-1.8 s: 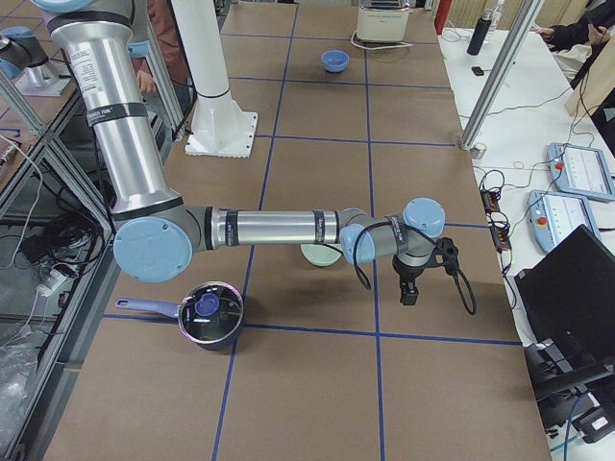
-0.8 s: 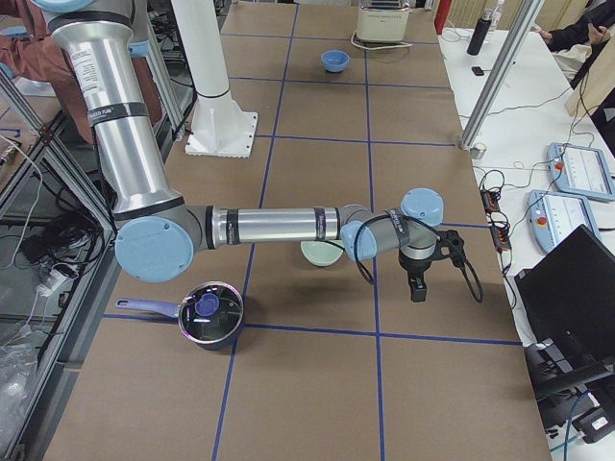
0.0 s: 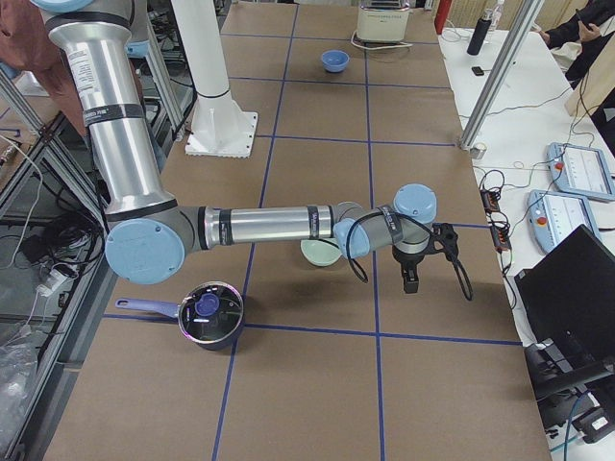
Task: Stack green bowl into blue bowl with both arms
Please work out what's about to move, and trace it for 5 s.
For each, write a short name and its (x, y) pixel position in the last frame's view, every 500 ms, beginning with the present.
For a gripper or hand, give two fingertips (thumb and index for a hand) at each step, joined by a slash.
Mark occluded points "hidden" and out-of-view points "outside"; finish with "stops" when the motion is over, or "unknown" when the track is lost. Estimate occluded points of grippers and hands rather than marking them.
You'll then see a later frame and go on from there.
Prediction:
left gripper: outside outside outside (357, 23)/(357, 20) (354, 40)/(354, 36) (352, 49)/(352, 45) (350, 51)/(350, 47) (345, 54)/(345, 50) (341, 57)/(341, 53) stops
right gripper: (411, 293)/(410, 285) (409, 289)/(409, 282) (407, 286)/(407, 278) (403, 282)/(403, 275) (393, 278)/(393, 271) (389, 277)/(389, 269) (386, 277)/(386, 269) (383, 278)/(383, 270) (379, 278)/(379, 271) stops

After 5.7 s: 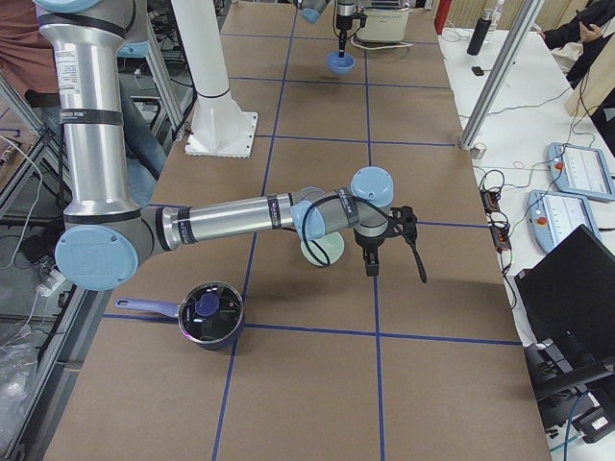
blue bowl: (340, 62) (349, 71) (345, 87) (339, 103) (337, 112) (335, 121) (333, 128) stops
left gripper: (341, 58)/(341, 56) (348, 65)/(348, 64) (344, 80)/(344, 79) (338, 96)/(338, 94) (336, 105)/(336, 103) (334, 113)/(334, 111) (332, 120)/(332, 118) (332, 120)/(332, 116) (336, 110)/(336, 106) (342, 97)/(342, 93) (348, 84)/(348, 81)
right gripper: (372, 276)/(372, 268) (358, 283)/(357, 276) (351, 278)/(350, 270) (344, 271)/(344, 263) (343, 269)/(343, 261) (341, 267)/(341, 260) (340, 266)/(340, 258) (339, 267)/(339, 259) (336, 268)/(336, 260) (333, 269)/(333, 262) (330, 270)/(330, 263)

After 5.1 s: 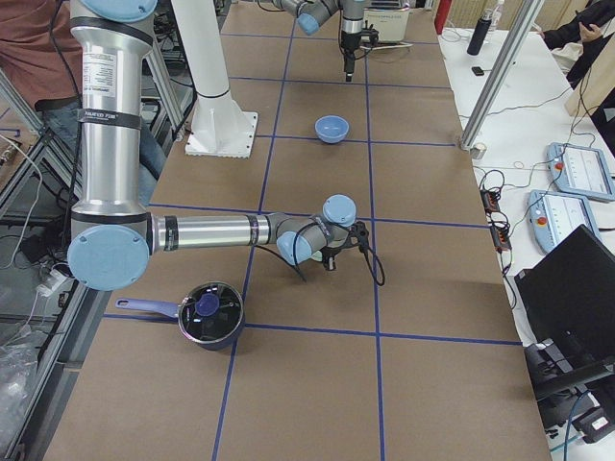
green bowl: (322, 248) (332, 228) (343, 209) (348, 180) (348, 143) (348, 106) (347, 110) (344, 114) (341, 117) (337, 120) (337, 121)
left gripper: (349, 82)/(349, 78) (348, 70)/(348, 67) (347, 59)/(347, 55) (344, 47)/(344, 44) (340, 35)/(340, 32) (336, 23)/(336, 20) (341, 14)/(341, 11) (344, 10)/(344, 7) stops
right gripper: (330, 270)/(330, 263) (337, 251)/(337, 245) (345, 231)/(345, 227) (347, 201)/(347, 197) (344, 160)/(344, 157) (341, 120)/(341, 117) (341, 124)/(341, 121) (340, 127)/(340, 124) (339, 131)/(339, 128) stops
hand on the right: (589, 26)/(580, 22) (594, 28)/(587, 24) (600, 30)/(593, 25) (602, 30)/(596, 26) (602, 30)/(595, 25) (601, 29)/(595, 24) (593, 25)/(585, 21) stops

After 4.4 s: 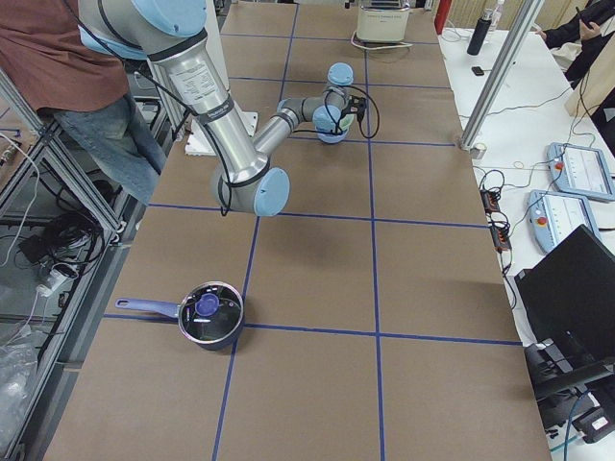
right gripper: (338, 134)/(338, 132) (338, 136)/(338, 133) (337, 137)/(337, 134) (338, 137)/(338, 134) (340, 137)/(340, 133) (361, 155)/(361, 150) (382, 198)/(383, 193) (390, 254)/(393, 249) (397, 297)/(400, 291) (400, 300)/(402, 293) (402, 302)/(404, 295)

